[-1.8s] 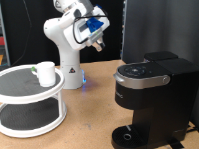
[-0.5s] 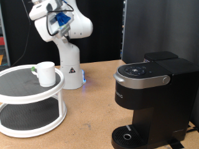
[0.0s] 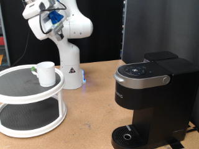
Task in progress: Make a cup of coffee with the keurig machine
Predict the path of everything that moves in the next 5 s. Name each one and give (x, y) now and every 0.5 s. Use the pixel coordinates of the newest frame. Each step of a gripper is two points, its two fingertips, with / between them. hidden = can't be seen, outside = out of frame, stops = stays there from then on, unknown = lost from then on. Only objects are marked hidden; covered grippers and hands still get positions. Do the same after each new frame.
white robot gripper: (60, 40)/(63, 38) (50, 38)/(52, 36) (44, 37)/(47, 35) (37, 33)/(40, 32) (33, 33)/(36, 31) (33, 42)/(35, 41) (32, 53)/(35, 51) (28, 60)/(35, 57) (28, 67)/(40, 61) (31, 69)/(42, 63) (32, 70)/(43, 63)

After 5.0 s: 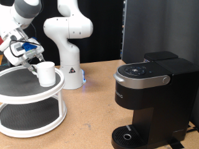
white mug with green-taped handle: (45, 74) (45, 74) (45, 74) (46, 72) (46, 69) (47, 63) (50, 58) (61, 65) (65, 67) (82, 73) (89, 76)
white robot gripper: (32, 70)/(43, 63) (32, 70)/(42, 63) (32, 70)/(42, 64) (35, 68)/(39, 65) (35, 66)/(38, 65) (36, 59)/(39, 58) (39, 55)/(42, 53) (50, 60)/(53, 58) (54, 62)/(57, 60) (71, 68)/(74, 66) (78, 70)/(81, 68)

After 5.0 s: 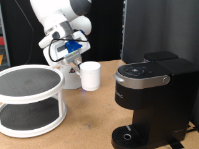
white mug with green-taped handle: (89, 76) (91, 90) (98, 102) (99, 106) (103, 108) (110, 111) (118, 113) (121, 115) (121, 118) (122, 121) (123, 127)
white robot gripper: (78, 70)/(81, 68) (81, 83)/(84, 81) (88, 97)/(90, 94) (89, 100)/(92, 98) (93, 102)/(96, 100) (100, 105)/(103, 103) (107, 107)/(110, 105) (111, 109)/(113, 106) (111, 111)/(113, 109) (111, 115)/(114, 112) (112, 117)/(116, 114)

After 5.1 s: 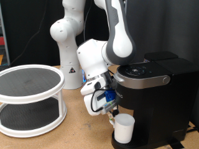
white robot gripper: (112, 118)/(116, 114) (107, 120)/(118, 110) (94, 114)/(107, 102) (93, 106)/(106, 93) (93, 98)/(105, 83) (100, 87)/(111, 71) (108, 68)/(117, 52) (113, 52)/(120, 37) (122, 40)/(123, 33) (127, 40)/(125, 34) (137, 40)/(128, 34)

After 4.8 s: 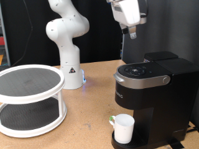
white robot gripper: (133, 38)/(126, 33) (141, 43)/(132, 36) (147, 44)/(137, 37) (146, 48)/(136, 42) (143, 57)/(134, 52) (141, 63)/(134, 59) (139, 67)/(135, 65) (137, 72)/(135, 70) (135, 72)/(134, 70) stops

